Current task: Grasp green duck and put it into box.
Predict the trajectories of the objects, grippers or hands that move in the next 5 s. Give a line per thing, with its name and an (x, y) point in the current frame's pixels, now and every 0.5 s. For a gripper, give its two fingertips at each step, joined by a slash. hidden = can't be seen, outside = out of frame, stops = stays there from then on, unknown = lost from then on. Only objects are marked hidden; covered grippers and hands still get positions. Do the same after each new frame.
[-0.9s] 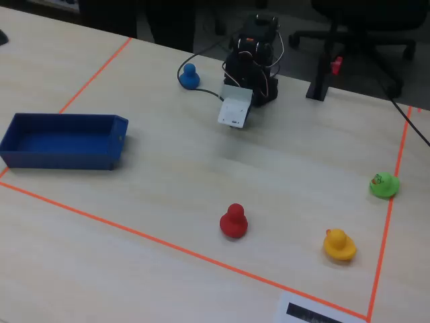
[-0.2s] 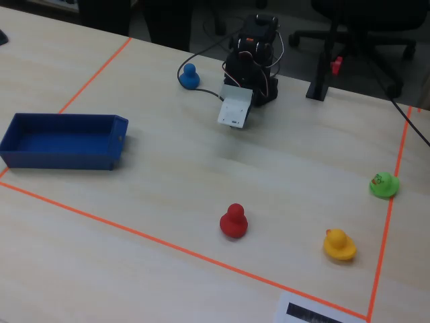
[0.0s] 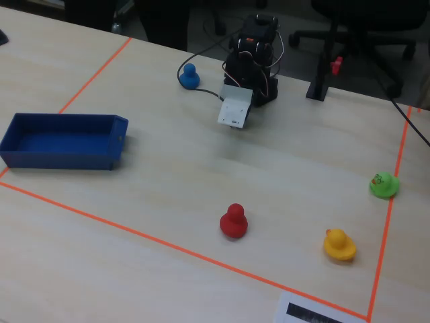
gripper: (233, 129)/(233, 129) (233, 129)/(234, 129) (233, 129)/(234, 129) (233, 129)/(234, 129) (241, 136)/(245, 136) (332, 132)/(357, 122) (352, 158)/(384, 149) (369, 178)/(403, 169) (370, 187)/(404, 180) (373, 190)/(407, 183) (369, 194)/(400, 189)

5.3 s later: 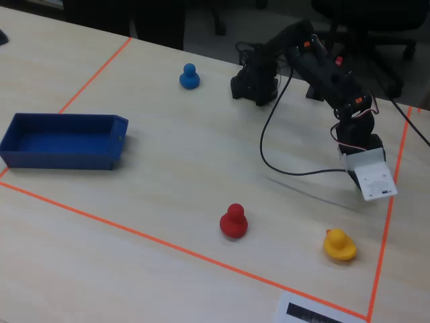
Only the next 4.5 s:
green rubber duck: hidden hidden (267, 119) (140, 112) (97, 123) (91, 141) (92, 145) stops
gripper: (367, 198)/(377, 196) (362, 187)/(366, 186) (251, 133)/(254, 133) (113, 98)/(113, 100) (74, 130)/(74, 131) (75, 136)/(75, 145) (81, 104)/(81, 112) (152, 88)/(152, 88) (228, 125)/(228, 125) (232, 129)/(232, 129)

